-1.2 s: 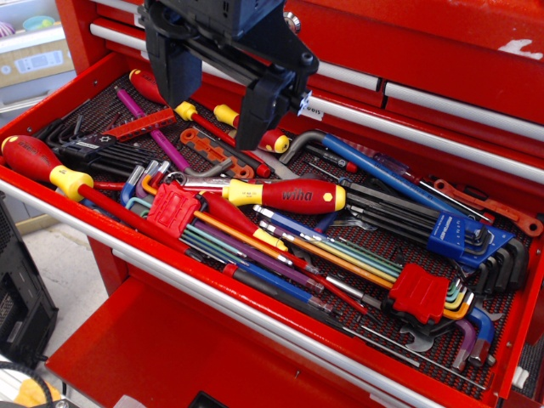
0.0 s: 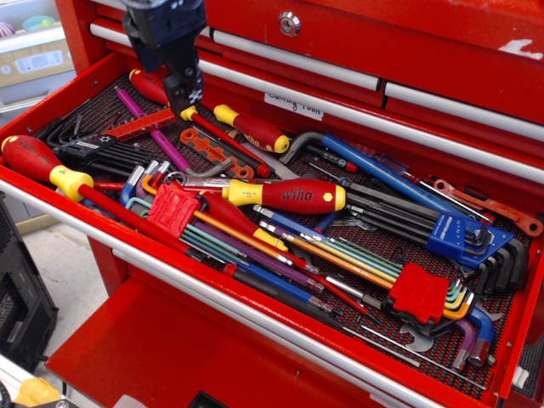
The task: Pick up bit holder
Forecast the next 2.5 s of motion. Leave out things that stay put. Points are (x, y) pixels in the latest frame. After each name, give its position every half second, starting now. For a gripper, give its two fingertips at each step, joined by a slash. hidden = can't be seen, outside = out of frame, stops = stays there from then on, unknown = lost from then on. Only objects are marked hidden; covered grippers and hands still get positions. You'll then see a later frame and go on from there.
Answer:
black robot gripper: (151, 72)/(181, 116) (143, 89)/(164, 123) (139, 102)/(153, 129) (137, 114)/(148, 136) (139, 118)/(147, 135) (138, 115)/(145, 128)

